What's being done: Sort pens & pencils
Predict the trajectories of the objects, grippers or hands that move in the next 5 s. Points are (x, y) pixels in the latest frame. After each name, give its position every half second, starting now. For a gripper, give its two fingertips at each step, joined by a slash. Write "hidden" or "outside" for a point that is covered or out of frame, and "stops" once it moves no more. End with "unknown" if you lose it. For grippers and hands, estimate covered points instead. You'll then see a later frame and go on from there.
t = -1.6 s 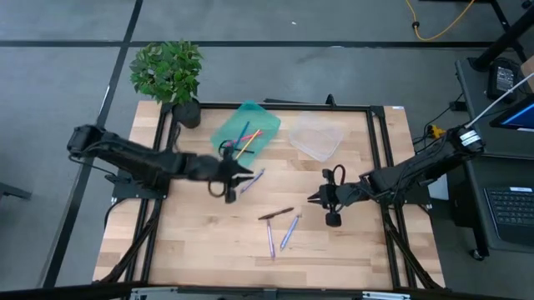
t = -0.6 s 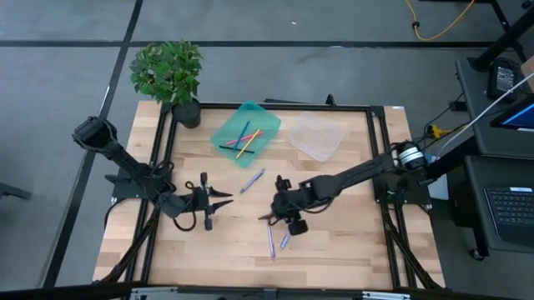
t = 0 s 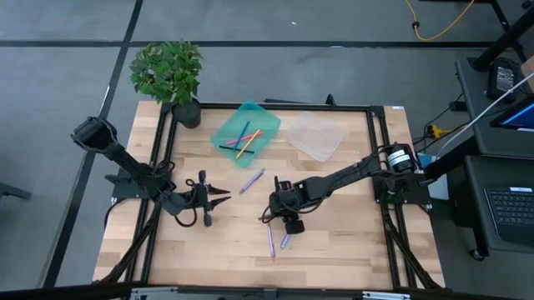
dark brown pen: (276, 213) (276, 213) (277, 210) (280, 202) (282, 194) (294, 186) (306, 178) (314, 166) (316, 153) (318, 141) (316, 134)
robot's left gripper: (231, 193)/(231, 197) (231, 195)/(232, 199) (231, 195)/(232, 199) (231, 195)/(232, 199) (231, 195)/(232, 199) (233, 192)/(233, 195) (237, 187)/(237, 191) stops
robot's right gripper: (281, 217)/(278, 208) (282, 217)/(281, 210) (280, 211)/(280, 210) (279, 205)/(279, 204) (283, 198)/(283, 196) (294, 187)/(294, 185) (302, 179)/(302, 177) (309, 165)/(309, 164) (321, 144)/(321, 143) (319, 140)/(320, 139) (315, 134)/(316, 133)

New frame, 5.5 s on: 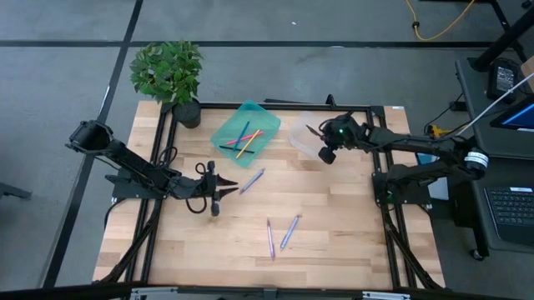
dark brown pen: (320, 135) (315, 142) stops
light blue pen: (290, 232) (290, 232) (290, 232) (290, 232) (290, 232) hidden hidden hidden hidden (289, 224) (290, 215)
lilac pink pen: (270, 239) (270, 239) (270, 239) (270, 239) (270, 239) (270, 239) (270, 239) (269, 239) (263, 237) (258, 236) (258, 236)
robot's right gripper: (321, 138)/(322, 137) (317, 145)/(318, 143) (306, 153)/(309, 146) (296, 180)/(295, 171) (293, 212)/(290, 204) (292, 226)/(288, 218) (294, 233)/(289, 225) (293, 230)/(292, 228) (292, 228)/(292, 227) (291, 224)/(291, 223) (294, 216)/(293, 215)

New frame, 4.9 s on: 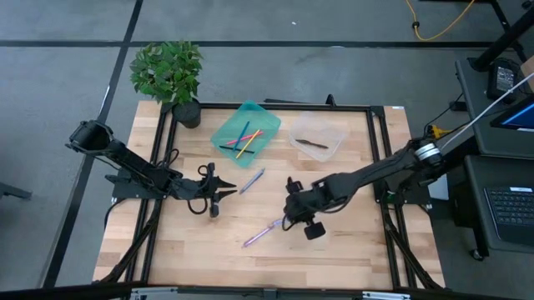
light blue pen: (289, 217) (296, 206) (302, 196) (305, 180) (316, 151) (319, 145) (317, 138) (313, 134) (314, 132) (317, 134) (316, 136)
robot's right gripper: (293, 218)/(293, 217) (295, 208)/(294, 206) (296, 199)/(296, 197) (298, 182)/(298, 180) (311, 151)/(312, 150) (316, 145)/(317, 144) (315, 135)/(316, 134) (311, 136)/(312, 135) (315, 135)/(316, 134) (320, 138)/(320, 137) (318, 140)/(321, 136)

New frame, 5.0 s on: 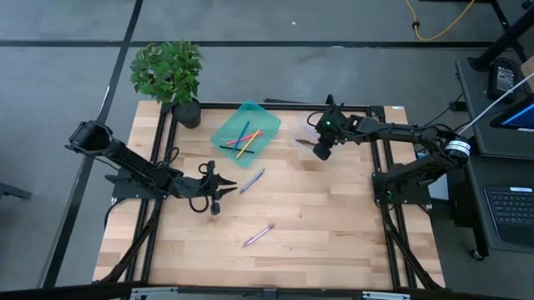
lilac pink pen: (258, 236) (258, 236) (258, 236) (258, 236) (258, 236) (258, 236) hidden hidden (236, 216) (234, 215) hidden
robot's left gripper: (237, 184)/(238, 188) (240, 189)/(240, 193) (240, 191)/(240, 195) (249, 202)/(249, 206) (260, 214)/(260, 218) (262, 226)/(263, 230) (262, 235)/(264, 239) (254, 234)/(255, 237) (253, 228)/(254, 232) (236, 218)/(239, 221) (237, 213)/(239, 216)
robot's right gripper: (318, 140)/(321, 136) (317, 136)/(320, 132) (308, 154)/(310, 149) (300, 179)/(300, 175) (307, 193)/(307, 188) (309, 196)/(309, 190) (310, 201)/(310, 196) stops

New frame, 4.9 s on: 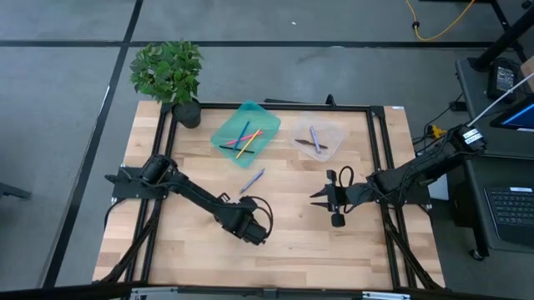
lilac pink pen: hidden hidden hidden (234, 213) (234, 213) (233, 214) hidden (243, 218) (248, 212) (251, 203) (259, 197)
robot's left gripper: (237, 213)/(239, 216) (236, 213)/(239, 217) (235, 212)/(238, 215) (232, 212)/(235, 215) (232, 216)/(233, 218) (234, 214)/(234, 215) (241, 222)/(241, 223) (244, 217)/(244, 218) (254, 211)/(254, 213) (260, 203)/(260, 205) (270, 199)/(270, 200)
robot's right gripper: (311, 204)/(310, 198) (311, 206)/(311, 200) (312, 209)/(311, 203) (312, 209)/(311, 203) (312, 209)/(311, 203) (313, 209)/(312, 203) (313, 209)/(312, 203) (314, 212)/(313, 206) (312, 215)/(311, 210) (298, 208)/(297, 202) (288, 196)/(288, 190)

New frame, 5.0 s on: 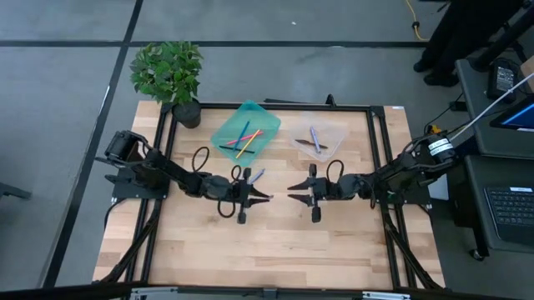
lilac pink pen: (259, 197) (270, 193) (276, 192) (278, 192) (280, 192) (289, 182) (303, 167) (317, 150) (325, 138) (320, 135) (321, 132)
robot's left gripper: (270, 199)/(270, 200) (278, 195)/(278, 196) (286, 193)/(286, 195) (287, 196)/(287, 197) (287, 190)/(287, 197) (283, 185)/(282, 194) (280, 184)/(279, 193) stops
robot's right gripper: (288, 196)/(288, 190) (284, 200)/(283, 188) (283, 202)/(282, 188) (283, 196)/(283, 193) (283, 197)/(283, 195) (283, 192)/(283, 190) (291, 169)/(292, 167) (313, 152)/(314, 151) (322, 138)/(323, 137) (318, 135)/(319, 134) (319, 130)/(320, 129)

